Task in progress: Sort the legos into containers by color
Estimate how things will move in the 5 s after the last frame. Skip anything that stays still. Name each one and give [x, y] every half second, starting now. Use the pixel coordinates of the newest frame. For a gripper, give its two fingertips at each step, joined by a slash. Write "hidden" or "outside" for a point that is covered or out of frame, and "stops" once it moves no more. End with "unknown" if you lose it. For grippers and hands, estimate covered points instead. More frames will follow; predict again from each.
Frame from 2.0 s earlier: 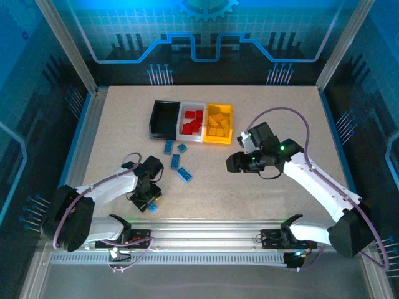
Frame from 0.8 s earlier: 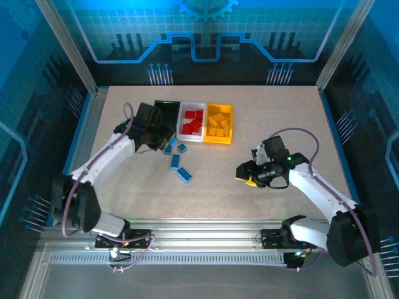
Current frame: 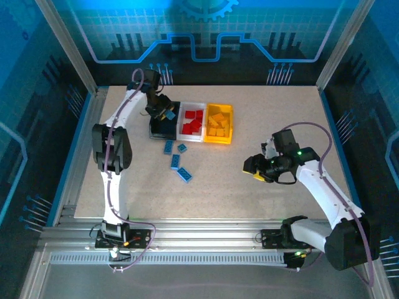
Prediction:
long blue lego brick: [168, 114] [168, 126] stops
robot's left gripper: [165, 116]/[170, 110] [164, 124]/[171, 118] [160, 127]/[171, 119] [161, 152]/[179, 139] [178, 167]/[197, 154] [187, 176]/[205, 163] [189, 179]/[206, 165] [181, 183]/[195, 169] [180, 180]/[191, 169] [181, 179]/[187, 173] [183, 178]/[188, 174]
robot's right gripper: [244, 170]/[254, 175] [249, 176]/[259, 182] [249, 176]/[260, 182] [246, 178]/[258, 184] [246, 181]/[258, 186] [243, 185]/[255, 188] [241, 186]/[254, 189] [241, 183]/[253, 186] stops

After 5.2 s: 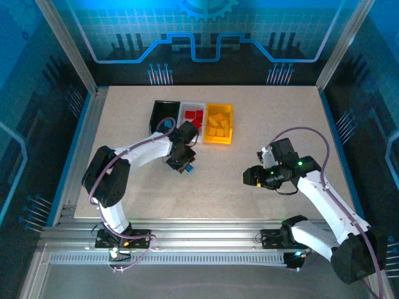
long blue lego brick: [186, 166] [176, 139] [166, 111] [165, 113] hidden hidden [165, 113] stops
long blue lego brick: hidden hidden [175, 162] [175, 162] [175, 162] [175, 162] [175, 162] [175, 162] [175, 162] [178, 167] [183, 172]
robot's left gripper: [184, 169]/[188, 165] [167, 125]/[171, 120] [163, 114]/[168, 110] [161, 122]/[169, 115] [162, 130]/[174, 122] [165, 156]/[182, 151] [166, 163]/[183, 160] [166, 164]/[182, 163] [171, 163]/[180, 162] [175, 167]/[181, 166] [180, 172]/[187, 170]
robot's right gripper: [244, 181]/[255, 183] [245, 179]/[256, 182] [248, 178]/[260, 182] [249, 178]/[261, 183] [249, 182]/[262, 186] [247, 185]/[261, 189] [245, 185]/[258, 190] [245, 185]/[257, 189] stops

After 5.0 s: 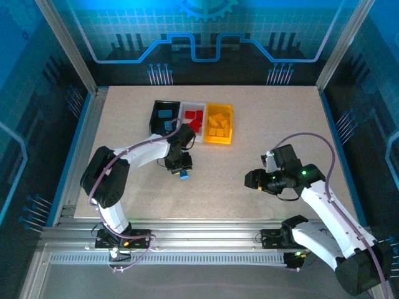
long blue lego brick: [183, 172] [183, 146] [170, 113] [168, 118] [163, 126] hidden hidden hidden hidden [163, 126] [163, 126]
long blue lego brick: hidden [168, 147] [168, 147] [168, 147] [168, 147] [168, 147] [168, 147] [168, 147] [168, 158] [164, 129] [164, 119]
robot's left gripper: [180, 172]/[187, 170] [180, 146]/[186, 143] [168, 113]/[173, 110] [165, 118]/[171, 115] [159, 128]/[171, 123] [161, 151]/[174, 149] [161, 151]/[173, 151] [164, 152]/[171, 152] [165, 163]/[171, 163] [165, 132]/[171, 131] [163, 120]/[169, 119]

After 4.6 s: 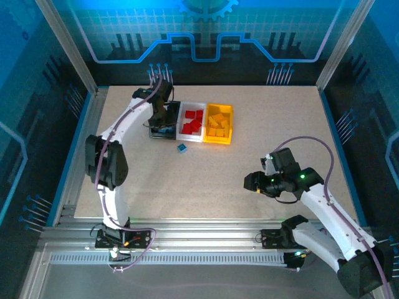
small square blue lego brick: [182, 148] [182, 148] [182, 148] hidden [182, 148] [182, 148] [182, 149] [179, 152] [174, 133] [169, 116] [169, 115]
robot's left gripper: [164, 128]/[170, 126] [163, 120]/[169, 119] [157, 127]/[171, 125] [171, 156]/[188, 151] [174, 155]/[188, 150] [175, 154]/[188, 149] [176, 152]/[184, 149] [174, 154]/[180, 152] [160, 112]/[166, 109] [166, 117]/[172, 114] [164, 118]/[174, 113]
robot's right gripper: [245, 185]/[255, 189] [248, 185]/[259, 190] [245, 184]/[257, 190] [240, 182]/[253, 185] [243, 183]/[255, 186] [243, 185]/[256, 187] [244, 186]/[257, 189] [244, 185]/[257, 188] [244, 183]/[257, 186] [245, 177]/[257, 182] [243, 174]/[255, 179]

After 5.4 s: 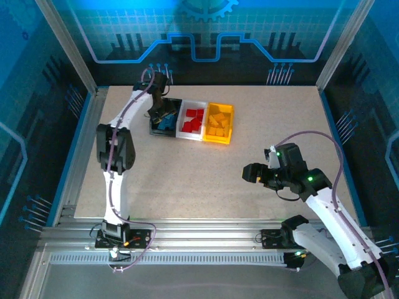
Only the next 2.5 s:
robot's left gripper: [161, 120]/[172, 114] [133, 135]/[154, 127] [122, 153]/[143, 150] [123, 139]/[144, 137] [126, 137]/[146, 136] [130, 140]/[150, 140]
robot's right gripper: [243, 174]/[258, 179] [246, 157]/[264, 159] [264, 144]/[285, 144] [262, 142]/[281, 140] [260, 139]/[279, 137] [259, 143]/[279, 141]

